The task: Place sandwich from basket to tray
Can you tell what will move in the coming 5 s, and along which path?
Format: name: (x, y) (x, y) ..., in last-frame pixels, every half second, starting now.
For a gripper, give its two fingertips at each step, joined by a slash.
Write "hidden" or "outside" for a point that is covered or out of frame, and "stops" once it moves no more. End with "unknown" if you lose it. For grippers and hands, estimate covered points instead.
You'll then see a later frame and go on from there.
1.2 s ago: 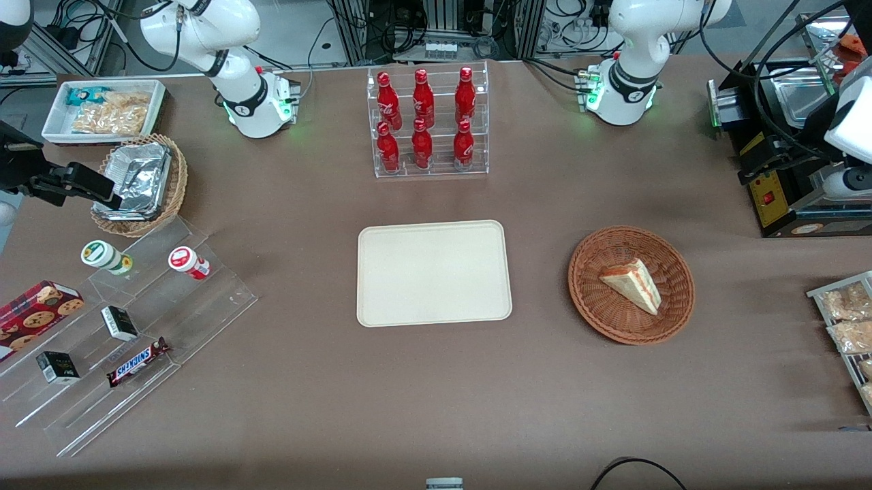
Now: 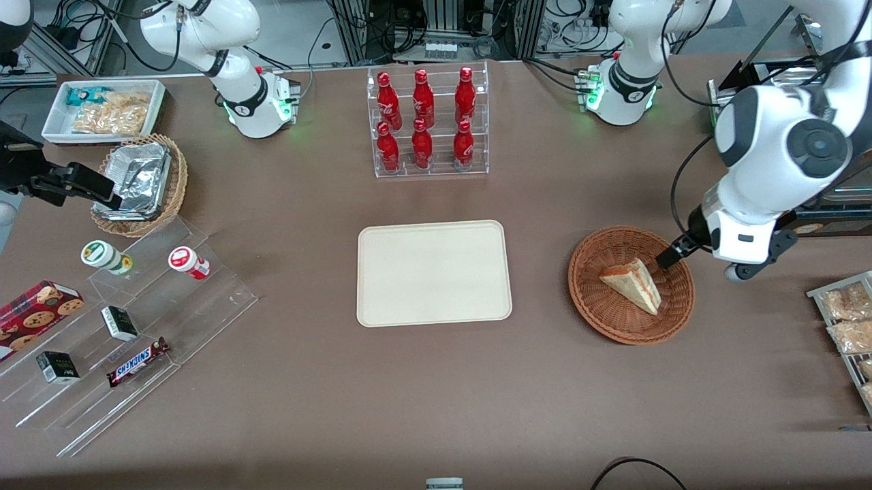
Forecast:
triangular sandwich: (632, 284) (632, 284) (632, 284) (632, 285) (631, 285) (631, 286) (541, 275) (453, 264) (436, 267) stops
gripper: (663, 262)/(696, 238) (641, 273)/(664, 244) (628, 283)/(649, 255) (623, 280)/(639, 260) (633, 280)/(637, 276) (631, 268)/(635, 264) (521, 234)/(527, 232) (443, 237)/(448, 236) (433, 248)/(438, 247) (433, 246)/(438, 246) (421, 249)/(445, 247)

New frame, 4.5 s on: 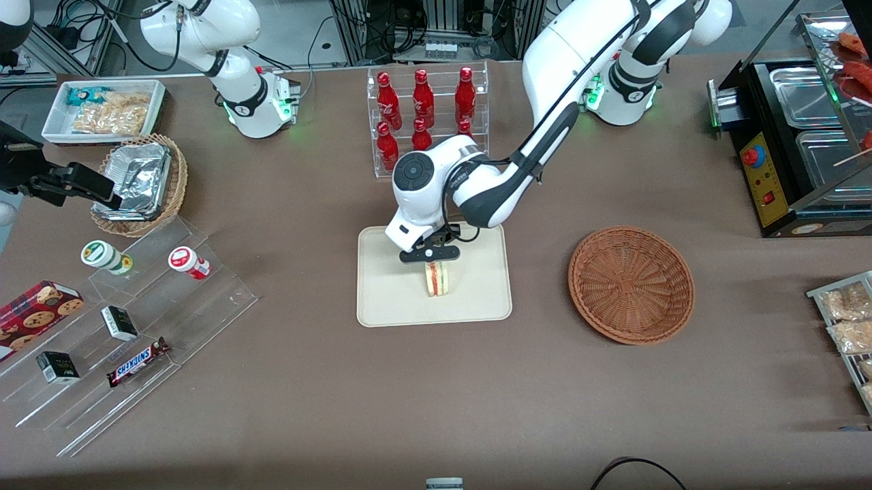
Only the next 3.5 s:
gripper: (433, 246)/(437, 246) (422, 249)/(444, 247) (469, 241)/(513, 227) (583, 227)/(628, 202) (682, 182)/(737, 166) (721, 155)/(778, 146) (728, 166)/(785, 163) (736, 170)/(795, 166)

